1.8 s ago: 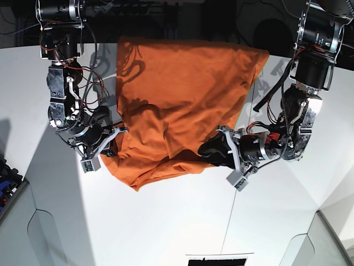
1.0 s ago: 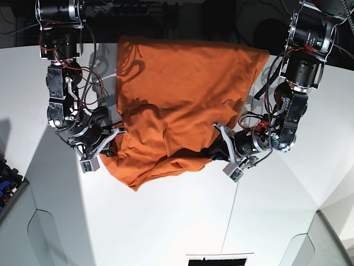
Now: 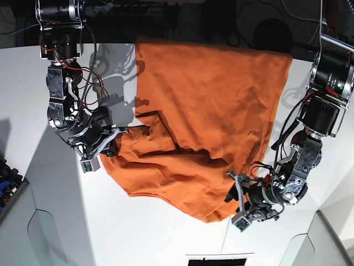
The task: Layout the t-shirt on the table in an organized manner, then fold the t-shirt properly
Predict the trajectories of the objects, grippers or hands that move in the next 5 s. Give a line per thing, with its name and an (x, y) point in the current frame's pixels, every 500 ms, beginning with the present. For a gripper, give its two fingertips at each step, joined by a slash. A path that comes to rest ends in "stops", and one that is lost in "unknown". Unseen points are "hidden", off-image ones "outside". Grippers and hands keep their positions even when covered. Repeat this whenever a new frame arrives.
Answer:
orange t-shirt: (202, 122) (202, 122) (204, 120) (202, 122) (190, 134) (188, 134) (191, 134) (195, 136) (198, 140) stops
robot's left gripper: (232, 212)/(220, 200) (238, 168)/(234, 163) (248, 124)/(244, 119) (242, 147)/(240, 145) (214, 169)/(213, 166) (216, 181)/(213, 176) (241, 117)/(238, 112) (251, 131)/(248, 127) (254, 156)/(251, 153) (248, 167)/(245, 164) (245, 152)/(242, 149)
robot's right gripper: (112, 152)/(112, 152) (111, 152)/(111, 152) (111, 152)/(111, 152) (99, 149)/(99, 149) (85, 139)/(85, 139) (72, 158)/(72, 158) (90, 169)/(89, 169) (79, 160)/(78, 160) (67, 143)/(66, 143) (62, 174)/(62, 174) (82, 153)/(82, 153)

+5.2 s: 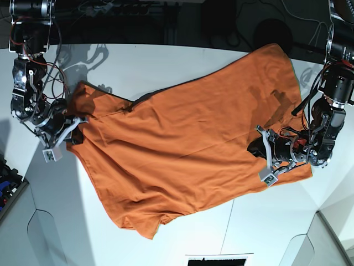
orange t-shirt: (199, 141) (196, 136) (196, 136) (192, 130) (186, 122) (182, 119) (179, 119) (176, 119) (168, 119) (173, 119) (173, 119)
robot's left gripper: (249, 149)/(245, 146) (250, 150)/(247, 147) (259, 156)/(256, 152) (277, 151)/(273, 148) (274, 154)/(270, 151) (245, 153)/(241, 150) (223, 134)/(220, 130) (225, 134)/(222, 130) (225, 134)/(222, 130) (233, 138)/(230, 134) (232, 141)/(229, 137)
robot's right gripper: (80, 142)/(79, 142) (72, 141)/(72, 141) (84, 190)/(84, 190) (98, 160)/(97, 160) (88, 127)/(88, 127) (65, 199)/(52, 197) (96, 186)/(84, 183) (79, 189)/(78, 189) (74, 204)/(55, 200) (76, 166)/(60, 161) (69, 171)/(54, 165)

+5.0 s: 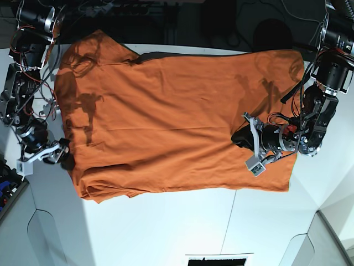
orange t-shirt: (173, 119) (174, 119) (174, 119) (169, 132) (166, 141) (166, 141) (166, 141) (166, 140) (166, 140) (166, 140) (166, 144)
robot's left gripper: (232, 141)/(229, 137) (234, 153)/(231, 149) (260, 136)/(256, 133) (243, 148)/(240, 145) (247, 161)/(241, 159) (277, 146)/(271, 142) (299, 110)/(292, 108) (298, 99)/(288, 95) (290, 89)/(279, 82) (277, 84)/(276, 84) (285, 103)/(284, 102)
robot's right gripper: (69, 171)/(54, 165) (74, 160)/(74, 159) (83, 132)/(83, 132) (78, 143)/(78, 143) (77, 153)/(74, 152) (58, 135)/(48, 133) (48, 88)/(37, 89) (58, 74)/(47, 73) (67, 73)/(57, 73) (75, 72)/(75, 72) (50, 100)/(50, 100)

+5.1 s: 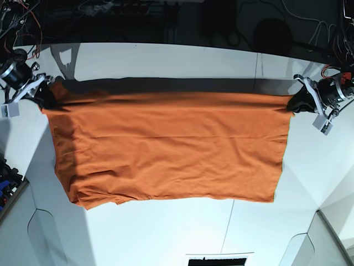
orange t-shirt: (166, 145) (168, 157) (169, 158) (169, 158) (169, 158) (168, 154) (164, 132) (163, 124) (162, 120) (162, 116) (162, 116)
robot's left gripper: (286, 109)/(285, 108) (288, 131)/(287, 130) (294, 149)/(284, 144) (306, 137)/(297, 136) (297, 131)/(284, 130) (280, 129)/(274, 127) (283, 105)/(282, 104) (279, 90)/(272, 85) (303, 108)/(292, 103) (304, 134)/(292, 127) (290, 160)/(274, 151)
robot's right gripper: (48, 110)/(48, 110) (62, 145)/(61, 145) (71, 150)/(60, 148) (44, 124)/(35, 119) (60, 125)/(49, 118) (76, 132)/(66, 128) (56, 114)/(55, 113) (50, 86)/(49, 86) (27, 98)/(16, 96) (23, 155)/(13, 151) (68, 168)/(57, 165)

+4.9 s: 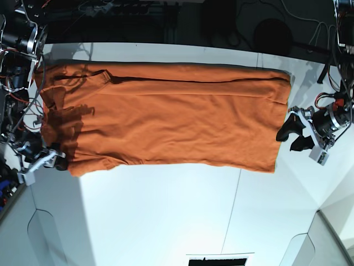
orange t-shirt: (162, 116) (162, 116) (163, 117) (162, 116) (163, 104) (163, 96) (165, 93) (166, 93) (168, 94) (168, 94) (178, 100)
robot's left gripper: (289, 150)/(274, 140) (281, 177)/(265, 172) (267, 175)/(262, 173) (279, 172)/(278, 172) (284, 142)/(283, 142) (279, 118)/(278, 117) (292, 140)/(284, 136) (304, 124)/(297, 123) (295, 108)/(285, 107) (283, 103)/(276, 103) (286, 114)/(284, 114)
robot's right gripper: (62, 173)/(51, 170) (69, 166)/(58, 163) (70, 166)/(61, 164) (61, 169)/(61, 169) (54, 145)/(53, 145) (62, 116)/(61, 116) (45, 131)/(33, 132) (53, 128)/(53, 128) (83, 105)/(83, 105) (83, 106)/(83, 106) (86, 111)/(86, 111)

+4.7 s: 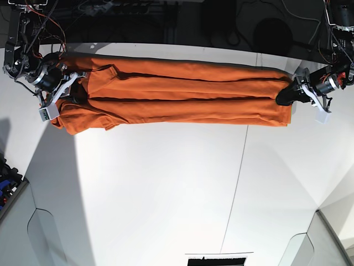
orange t-shirt: (168, 94) (184, 103) (183, 105) (169, 102) (170, 102) (172, 101) (176, 104) (175, 109) stops
robot's left gripper: (278, 102)/(277, 102) (294, 124)/(293, 124) (295, 146)/(293, 145) (218, 114)/(216, 111) (209, 121)/(198, 103) (241, 147)/(228, 130) (264, 144)/(250, 129) (264, 142)/(250, 127) (245, 169)/(231, 152) (157, 153)/(146, 135) (136, 152)/(130, 146)
robot's right gripper: (83, 106)/(83, 106) (86, 118)/(86, 118) (94, 143)/(94, 143) (85, 146)/(84, 146) (49, 140)/(37, 137) (92, 104)/(80, 103) (109, 114)/(97, 111) (98, 130)/(97, 130) (104, 120)/(91, 118) (112, 127)/(99, 125) (110, 128)/(97, 125)

